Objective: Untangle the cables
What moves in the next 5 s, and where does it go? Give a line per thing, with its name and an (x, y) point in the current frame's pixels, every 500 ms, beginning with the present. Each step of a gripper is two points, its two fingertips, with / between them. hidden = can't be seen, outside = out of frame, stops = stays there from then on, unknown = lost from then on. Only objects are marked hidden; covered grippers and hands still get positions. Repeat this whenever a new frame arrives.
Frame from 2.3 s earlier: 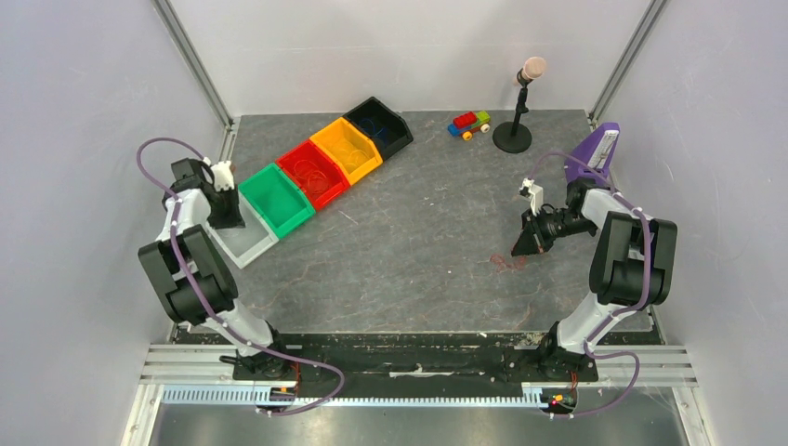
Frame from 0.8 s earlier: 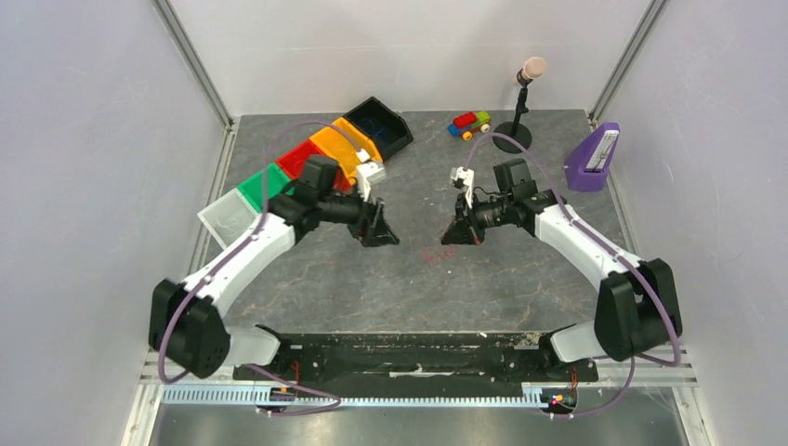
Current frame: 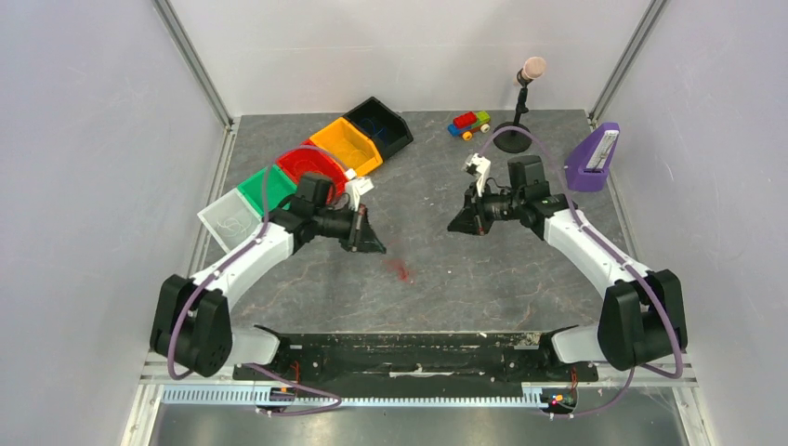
thin red cable: (399, 269) (396, 280) (389, 277) (394, 265) (406, 249) (392, 245) (396, 248) (394, 246) (393, 233) (414, 219) (405, 235)
robot's left gripper: (386, 251)/(386, 251) (372, 257)/(383, 272) (357, 270)/(367, 288) (352, 263)/(352, 263) (330, 247)/(330, 247) (340, 253)/(340, 253) (348, 256)/(348, 256) (348, 256)/(348, 256) (331, 247)/(331, 247) (283, 216)/(283, 216) (308, 201)/(308, 201)
robot's right gripper: (447, 228)/(448, 226) (452, 249)/(457, 243) (407, 283)/(416, 272) (402, 275)/(403, 274) (434, 250)/(435, 249) (434, 254)/(441, 247) (387, 253)/(394, 246) (386, 247)/(397, 241) (411, 240)/(411, 240) (490, 226)/(491, 226) (446, 226)/(446, 226)

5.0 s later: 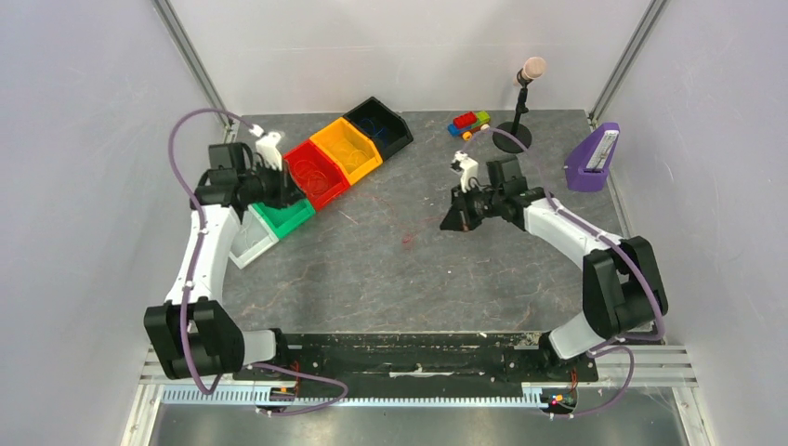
thin red cable: (405, 235) (307, 182) (279, 196) (276, 196) (278, 211) stops
robot's left gripper: (304, 194)/(304, 194) (263, 139)/(263, 139) (247, 154)/(247, 154) (239, 180)/(239, 180) (240, 195)/(240, 195) (258, 190)/(258, 190) (276, 204)/(276, 204) (270, 202)/(282, 202) (281, 190)/(291, 190) (299, 208)/(311, 209) (303, 208)/(305, 208)
robot's right gripper: (441, 226)/(441, 226) (339, 191)/(339, 190) (304, 191)/(305, 191) (289, 208)/(289, 208) (286, 219)/(302, 206) (301, 208)/(319, 187) (357, 202)/(375, 187) (365, 203)/(381, 187) (373, 211)/(390, 194) (379, 216)/(396, 200) (381, 214)/(398, 199)

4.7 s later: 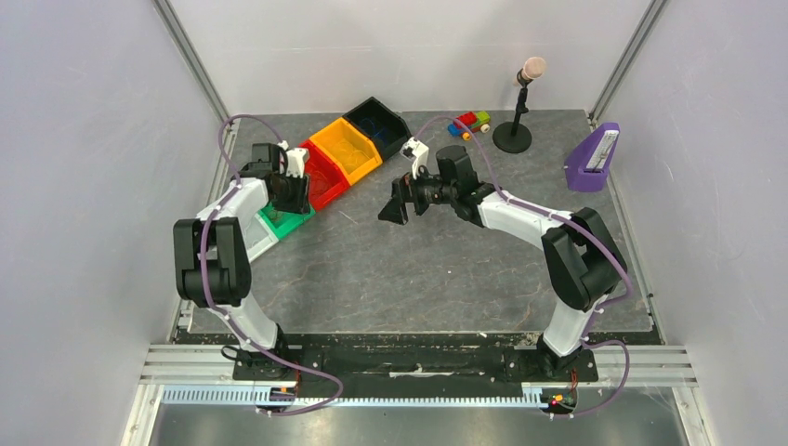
robot's left gripper: (299, 209)/(309, 210) (304, 207)/(304, 207) (290, 198)/(290, 198) (282, 192)/(282, 192) (282, 200)/(282, 200) (274, 198)/(281, 200) (266, 179)/(280, 183) (272, 171)/(285, 177) (284, 179)/(294, 183) (286, 176)/(294, 179) (289, 177)/(289, 177)

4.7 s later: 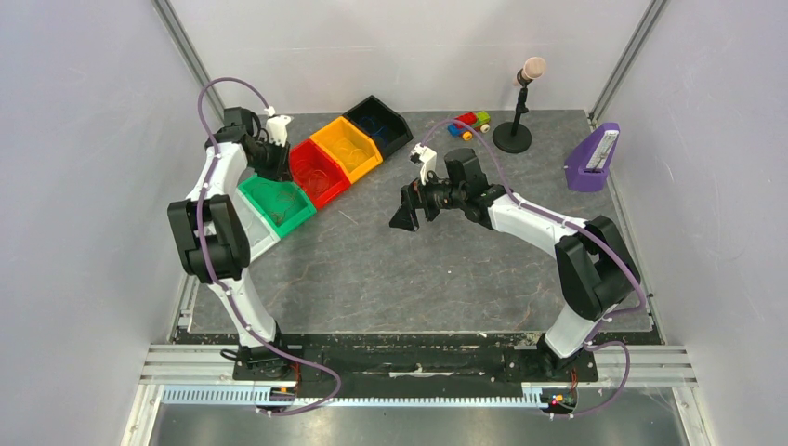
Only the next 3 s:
robot's left gripper: (289, 178)/(291, 179) (276, 179)/(276, 179) (263, 193)/(263, 193) (271, 196)/(271, 196) (265, 184)/(277, 189) (262, 174)/(281, 182) (295, 154)/(318, 163)
robot's right gripper: (390, 223)/(408, 206) (390, 223)/(408, 207) (391, 224)/(408, 207) (392, 224)/(410, 208) (393, 225)/(411, 208) (394, 225)/(411, 209) (442, 200)/(466, 183)

